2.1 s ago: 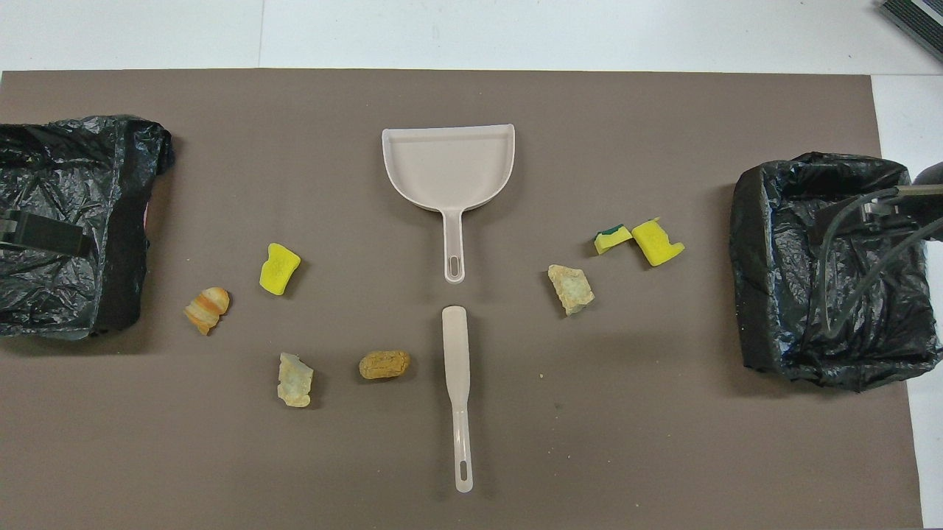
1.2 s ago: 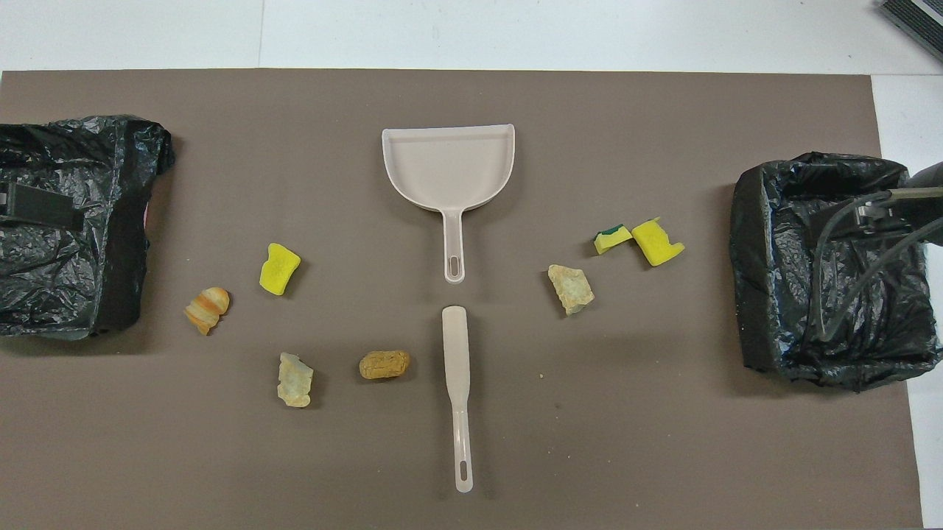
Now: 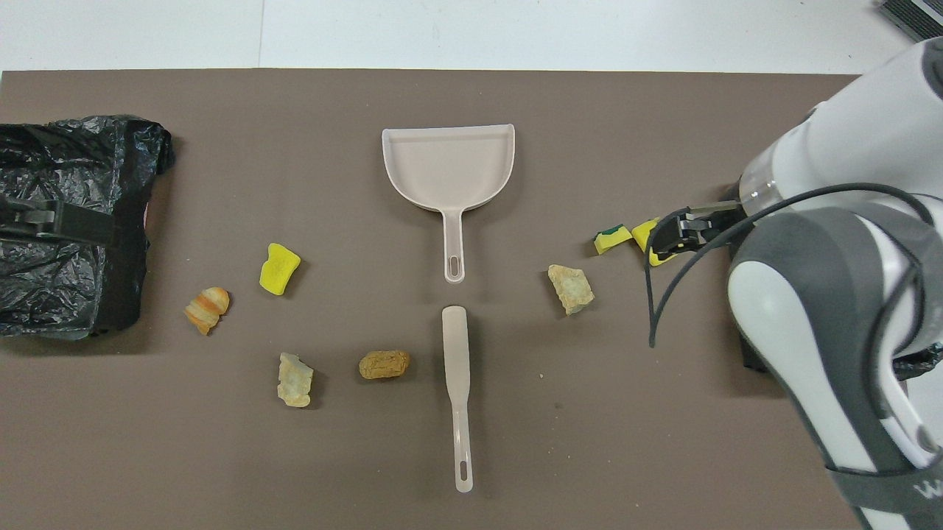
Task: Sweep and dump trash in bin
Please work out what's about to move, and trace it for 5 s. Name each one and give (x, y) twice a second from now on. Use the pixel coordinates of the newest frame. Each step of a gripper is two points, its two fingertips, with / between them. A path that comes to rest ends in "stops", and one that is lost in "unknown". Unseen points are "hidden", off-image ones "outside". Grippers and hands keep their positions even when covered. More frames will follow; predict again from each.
beige dustpan: (449, 180) (449, 180) (449, 180) (449, 180) (449, 180) (446, 175) (468, 159) (500, 161) (546, 203) (569, 243) (567, 274)
small yellow-green sponge wedge: (611, 237) hidden hidden hidden (611, 237) (611, 237) (611, 237) hidden hidden (606, 231) (598, 222)
robot's left gripper: (114, 239)/(27, 236) (168, 275)/(85, 266) (176, 294)/(94, 283) (176, 294)/(94, 283) (176, 295)/(95, 284) (177, 294)/(96, 283) (208, 298)/(128, 286) (329, 318)/(258, 307) (425, 376)/(361, 369) (464, 408)/(406, 402) (483, 429)/(426, 423)
robot's right gripper: (729, 246)/(660, 250) (619, 237)/(557, 241) (532, 227)/(477, 229) (482, 237)/(429, 240) (474, 239)/(430, 244) (467, 236)/(448, 239) (491, 216)/(472, 220) (560, 207)/(545, 219) (628, 205)/(623, 223) (654, 229)/(657, 248) (655, 248)/(658, 267)

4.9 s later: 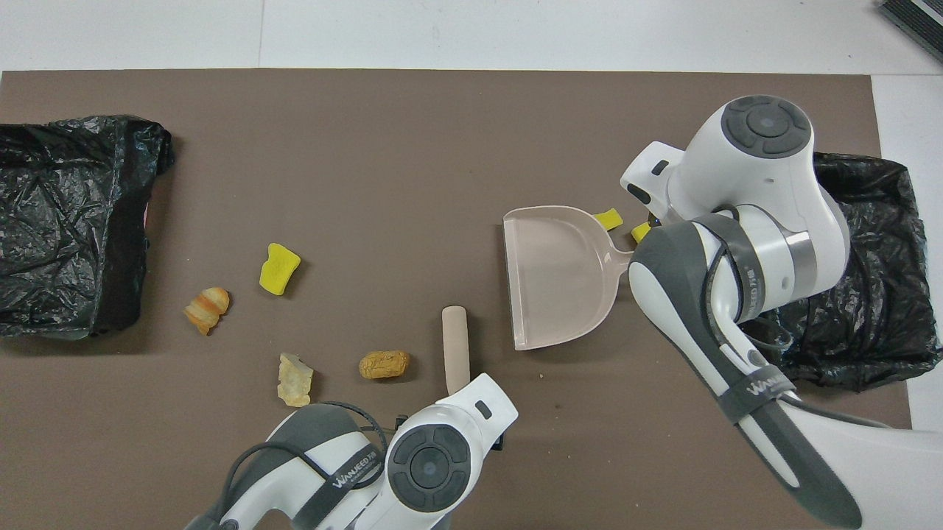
beige dustpan: (566, 274) (572, 275) (568, 277) (556, 279) (535, 281) (505, 285) (491, 287) stops
beige hand brush: (458, 395) (458, 395) (455, 395) (437, 389) (397, 373) (290, 351) (201, 342) (192, 341) (243, 336) (287, 321) (282, 362)
yellow sponge piece: (278, 268) (278, 268) (278, 268) (278, 268) (278, 268) (278, 268) (278, 268) (284, 264) (296, 257) (333, 250) (333, 250)
orange-striped toy croissant: (208, 309) (208, 309) (208, 309) (208, 309) (208, 309) hidden (208, 309) (232, 305) (280, 298) (327, 290) (326, 290)
robot's left gripper: (483, 427)/(425, 422) (475, 431)/(431, 427) (466, 433)/(435, 431) (452, 430)/(437, 429) (412, 409)/(395, 410) (306, 388)/(289, 392) (209, 367)/(191, 374) (192, 381)/(175, 387) (241, 372)/(224, 375) (293, 357)/(277, 357) (294, 396)/(278, 400)
robot's right gripper: (652, 247)/(655, 266) (657, 249)/(660, 268) (655, 251)/(658, 270) (642, 252)/(645, 271) (618, 255)/(621, 275) (582, 266)/(583, 285) (569, 270)/(570, 289) stops

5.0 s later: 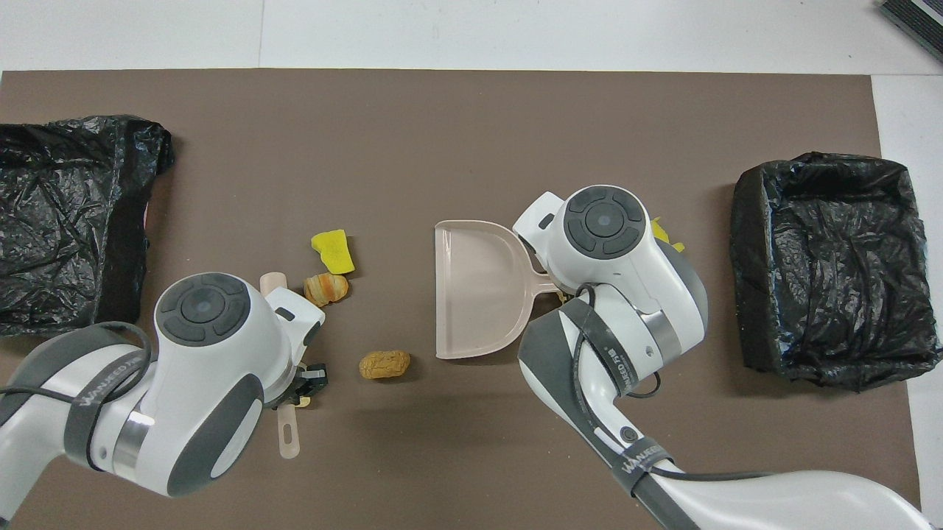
beige dustpan: (489, 287) (489, 287) (489, 288) (490, 289) (491, 290) (492, 290) (491, 292) (489, 293) (483, 295) (474, 296) (472, 296)
beige hand brush: (281, 364) (279, 402) (288, 419) (312, 393) (328, 360) (346, 378) (367, 386) (384, 365) (382, 337) (331, 314) (262, 287)
yellow sponge piece: (333, 250) (333, 250) (333, 250) (333, 250) (336, 244) (340, 237) (340, 237) (340, 233) stops
orange-striped toy croissant: (326, 290) (326, 290) (326, 290) (326, 290) (327, 282) (329, 273) (329, 274) (326, 270) (321, 262) hidden (321, 264)
pale crumpled scrap: (295, 380) hidden hidden hidden hidden (321, 309) (321, 309) (328, 297) (343, 276) stops
brown nugget: (385, 364) (385, 364) (385, 364) (385, 364) (385, 364) (385, 364) (387, 360) (397, 342) (410, 313) stops
robot's left gripper: (295, 398)/(278, 402) (308, 432)/(293, 442) (316, 455)/(303, 467) (348, 418)/(336, 430) (369, 357)/(357, 369) (382, 392)/(370, 404) (407, 409)/(397, 423) (420, 378)/(410, 391) (423, 359)/(411, 371) (353, 338)/(338, 347) (271, 321)/(256, 323)
robot's right gripper: (569, 271)/(570, 290) (569, 272)/(570, 291) (569, 272)/(570, 291) (572, 275)/(573, 293) (572, 275)/(573, 293) (572, 274)/(574, 293) (573, 275)/(575, 294) (570, 276)/(572, 294) (565, 278)/(566, 297) (553, 284)/(553, 303) (553, 284)/(553, 303)

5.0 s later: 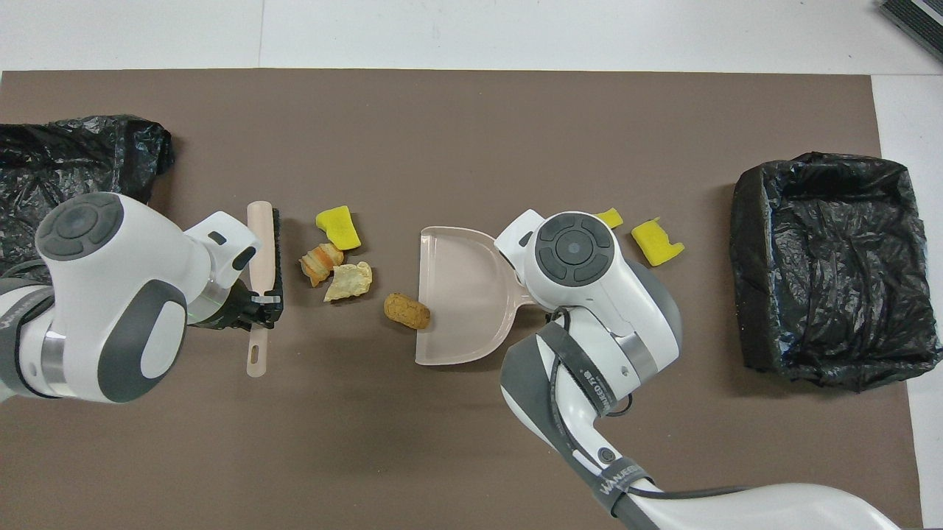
beige dustpan: (471, 296) (471, 296) (459, 296) (445, 293) (450, 288) (484, 274) (556, 254) (699, 239) (826, 250) (905, 259) (919, 248)
beige hand brush: (259, 286) (261, 267) (319, 283) (373, 315) (382, 323) (368, 326) (375, 372) (405, 434) (421, 457) (418, 456) (415, 446)
yellow sponge piece: (339, 227) (339, 227) (377, 234) (453, 262) (461, 258) (495, 243) (566, 222) (697, 204) (825, 214) (906, 222) (897, 220)
orange-striped toy croissant: (321, 264) (321, 264) (358, 269) (412, 290) (434, 289) (465, 277) (538, 261) (671, 246) (795, 256) (868, 264) (837, 257)
pale crumpled scrap: (348, 281) (348, 281) (375, 291) (441, 305) (463, 301) (498, 287) (578, 268) (713, 251) (839, 264) (916, 278) (880, 274)
brown nugget: (407, 311) (407, 311) (411, 320) (438, 336) (440, 333) (475, 319) (556, 303) (693, 288) (819, 300) (890, 311) (854, 319)
robot's left gripper: (269, 320)/(253, 322) (261, 302)/(247, 300) (315, 317)/(301, 313) (381, 356)/(367, 352) (380, 352)/(365, 350) (373, 356)/(357, 358) (387, 408)/(370, 410) (415, 475)/(399, 475) (429, 490)/(414, 491) (428, 487)/(413, 489) (423, 479)/(408, 481)
robot's right gripper: (553, 284)/(553, 303) (553, 284)/(553, 303) (541, 287)/(540, 306) (525, 290)/(523, 309) (526, 290)/(524, 309) (565, 273)/(562, 292) (659, 241)/(660, 261) (795, 214)/(798, 235) outside outside outside

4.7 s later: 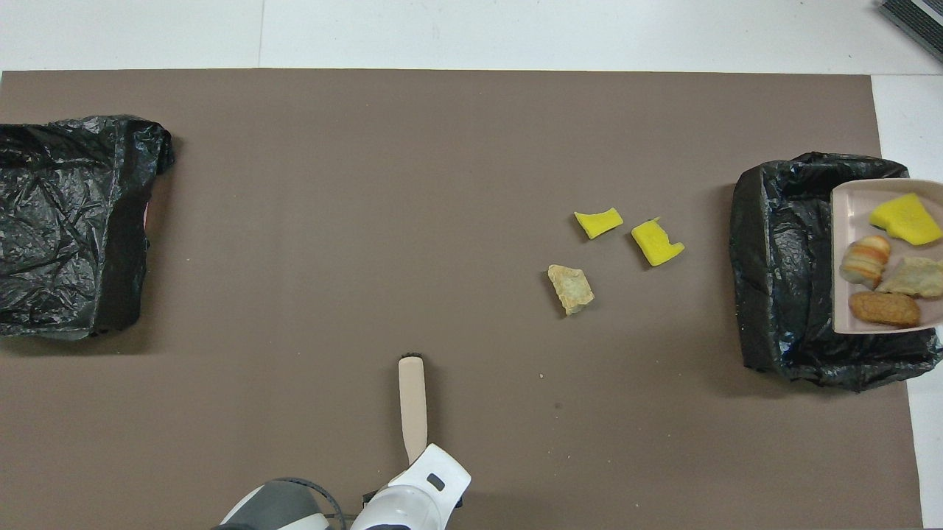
beige dustpan: (911, 256) (922, 245) (929, 239) (901, 251) (796, 254) (704, 226) (598, 199) (493, 191) (449, 192) stops
beige hand brush: (417, 455) (414, 442) (411, 431) stops
yellow sponge piece: (906, 219) (893, 220) (873, 224) (841, 237) hidden hidden (841, 237) stops
orange-striped toy croissant: (866, 261) (825, 255) (793, 250) (793, 250) hidden hidden (793, 250) stops
pale crumpled scrap: (914, 277) (866, 273) (830, 271) (830, 271) hidden hidden (830, 271) stops
brown nugget: (884, 308) (841, 324) (807, 337) (807, 337) (807, 337) hidden (807, 337) stops
robot's left gripper: (427, 485)/(412, 487) (423, 475)/(407, 478) (431, 446)/(394, 449) (429, 386)/(370, 383) (377, 267)/(314, 264) (245, 203)/(170, 197) (106, 241)/(13, 235) (89, 261)/(2, 261) (63, 247)/outside (52, 244)/outside (52, 244)/outside
robot's right gripper: outside outside outside outside (918, 245)/(917, 270) (820, 254)/(808, 274) (637, 275)/(617, 285) (515, 266)/(495, 268) (454, 261)/(435, 260) (471, 255)/(416, 253) (466, 330)/(406, 329)

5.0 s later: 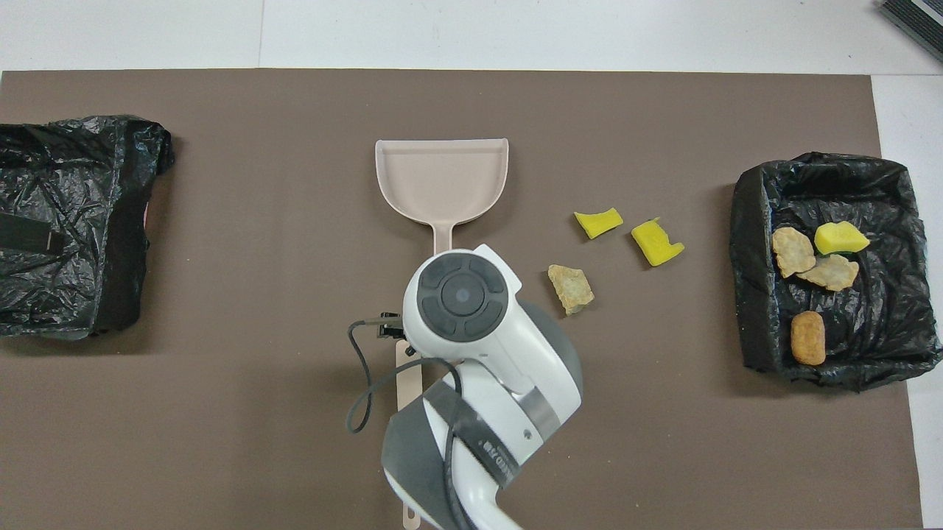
beige dustpan: (442, 193) (442, 193) (442, 193) (442, 193) (442, 193) (442, 193) (442, 193) (442, 193) (444, 191) (448, 195) (446, 218)
beige hand brush: (410, 430) (410, 430) (410, 430) (412, 430) (424, 424) (460, 406) (550, 366) (645, 309) (693, 278) (680, 274) (646, 281)
small yellow-green sponge wedge: (598, 222) (598, 222) (598, 222) (598, 222) (598, 222) (598, 222) (598, 222) (598, 222) (598, 222) (590, 222) (564, 220)
notched yellow sponge piece: (657, 243) (657, 243) (657, 243) (657, 243) (657, 243) (657, 243) (657, 243) (657, 243) (654, 241) (638, 239) (606, 242)
robot's left gripper: (52, 244)/outside (125, 231)/(36, 217) (300, 216)/(223, 205) (379, 214)/(310, 208) (436, 227)/(374, 222) (448, 231)/(390, 228) (462, 251)/(407, 246) (466, 255)/(413, 251) (449, 253)/(431, 252) (442, 253)/(424, 249) (410, 276)/(394, 264)
robot's right gripper: (466, 334)/(405, 332) (448, 420)/(386, 421) (444, 469)/(387, 468) (436, 474)/(398, 474) (426, 470)/(410, 470) (462, 449)/(446, 447) (548, 418)/(531, 414) (655, 351)/(637, 350) (734, 308)/(717, 310) (701, 306)/(686, 311) (670, 313)/(655, 318)

